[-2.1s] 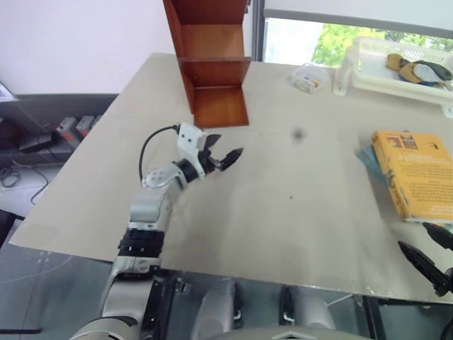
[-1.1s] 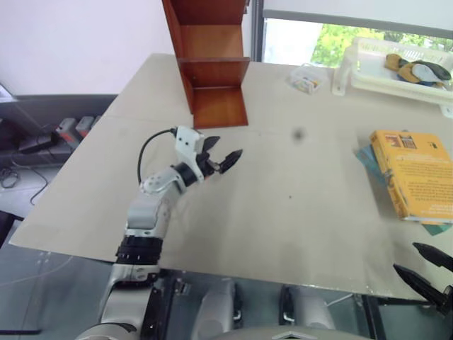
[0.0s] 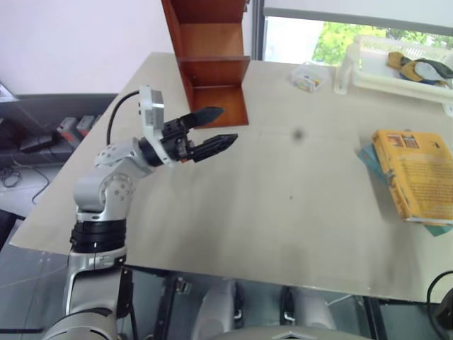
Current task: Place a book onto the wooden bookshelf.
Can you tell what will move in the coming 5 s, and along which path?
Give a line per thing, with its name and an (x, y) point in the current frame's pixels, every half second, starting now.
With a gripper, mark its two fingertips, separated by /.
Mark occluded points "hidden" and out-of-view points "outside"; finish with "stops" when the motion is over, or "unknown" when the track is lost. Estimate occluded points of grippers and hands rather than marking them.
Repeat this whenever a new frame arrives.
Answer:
yellow book: (419, 176) (410, 171) (408, 171) (405, 171) (402, 171) (392, 167) (382, 164) (374, 161) (373, 162) (380, 165) (385, 166)
teal book: (417, 182) (408, 176) (406, 176) (404, 175) (401, 175) (393, 173) (387, 171) (381, 169) (380, 169) (387, 172) (392, 174)
left gripper: (224, 110)/(238, 135) (219, 118)/(236, 142) (219, 118)/(236, 142) (219, 118)/(236, 143) stops
right gripper: outside outside outside outside (423, 226)/(452, 232) (393, 223)/(420, 223) (367, 219)/(390, 214) (344, 219)/(365, 210) (333, 220)/(354, 210) (356, 226)/(380, 219) (394, 237)/(421, 232)

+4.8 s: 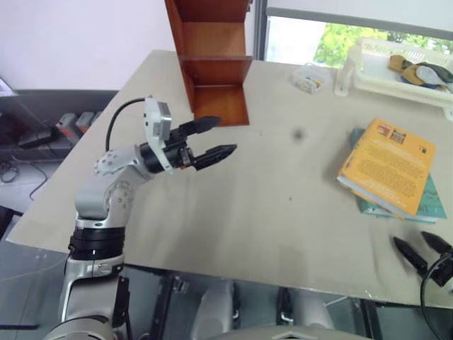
yellow book: (387, 167) (381, 163) (378, 161) (365, 156) (352, 151) (346, 147) (334, 147) (308, 160) (283, 176) (284, 179) (287, 180)
teal book: (395, 175) (388, 171) (385, 170) (375, 168) (363, 166) (356, 163) (343, 163) (322, 170) (303, 182) (303, 186) (306, 186)
right gripper: (394, 237)/(421, 232) outside (422, 174)/(424, 167) (407, 166)/(407, 160) (393, 157)/(392, 151) (389, 146)/(388, 139) (371, 144)/(370, 138) (346, 152)/(344, 148) (330, 167)/(327, 165) (350, 185)/(357, 174) (376, 204)/(390, 182)

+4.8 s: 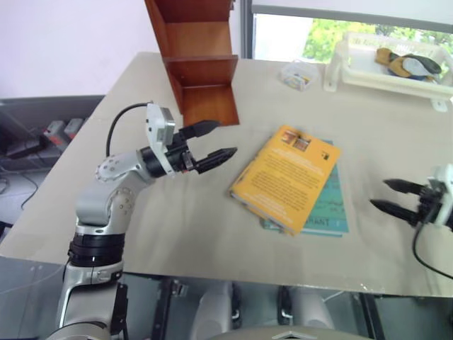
yellow book: (285, 180) (289, 180) (291, 180) (292, 180) (294, 172) (295, 153) (316, 72) (330, 27) (317, 10) (268, 12) (239, 31)
left gripper: (221, 123)/(238, 149) (224, 130)/(232, 150) (234, 146)/(237, 155) (251, 170)/(257, 166) (257, 174)/(266, 166) (255, 163)/(261, 156) (269, 87)/(276, 88) (287, 22)/(293, 36) (282, 3)/(285, 18) (240, 0)/(242, 19) (212, 9)/(214, 37)
right gripper: (369, 200)/(383, 181) (385, 210)/(401, 184) (391, 223)/(406, 190) (385, 238)/(397, 199) (385, 240)/(400, 200) (391, 229)/(408, 191) (427, 168)/(442, 139) (450, 129)/(452, 107) outside (447, 85)/(452, 71) (448, 98)/(448, 78)

